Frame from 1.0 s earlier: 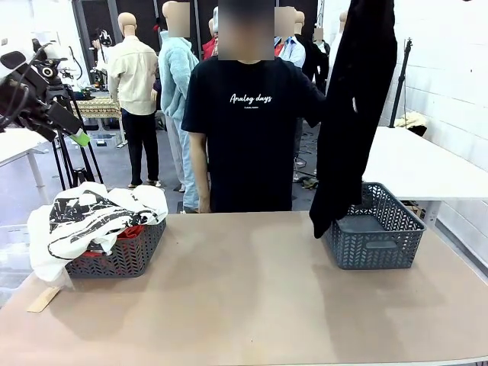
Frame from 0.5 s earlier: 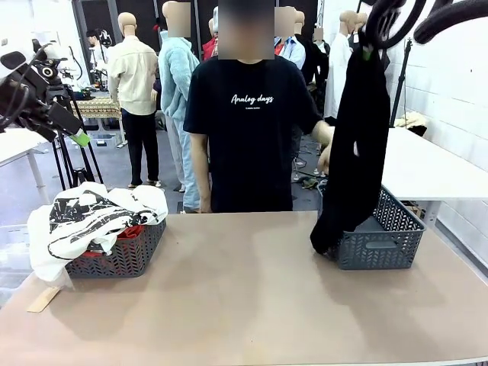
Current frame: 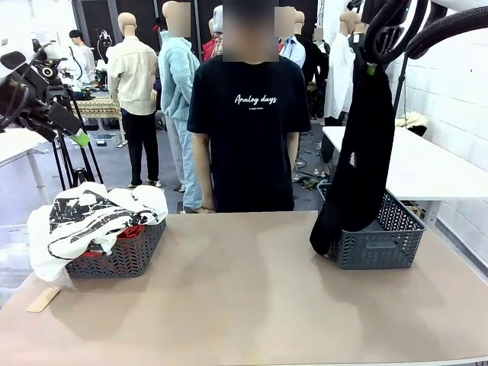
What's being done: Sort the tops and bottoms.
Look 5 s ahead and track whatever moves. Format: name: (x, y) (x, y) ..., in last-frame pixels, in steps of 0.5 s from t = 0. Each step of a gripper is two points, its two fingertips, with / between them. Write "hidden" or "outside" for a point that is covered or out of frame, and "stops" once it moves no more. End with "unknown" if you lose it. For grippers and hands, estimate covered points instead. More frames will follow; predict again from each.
black garment: (359, 160) (357, 163) (355, 180) (352, 197) (350, 214) (352, 214) stops
robot's right gripper: (374, 72)/(372, 73) (373, 82)/(372, 83) (367, 149)/(366, 149) (360, 162)/(358, 162) (358, 190)/(357, 190) (358, 188)/(356, 188) (376, 194)/(374, 194) (377, 187)/(363, 189) (383, 179)/(359, 183) stops

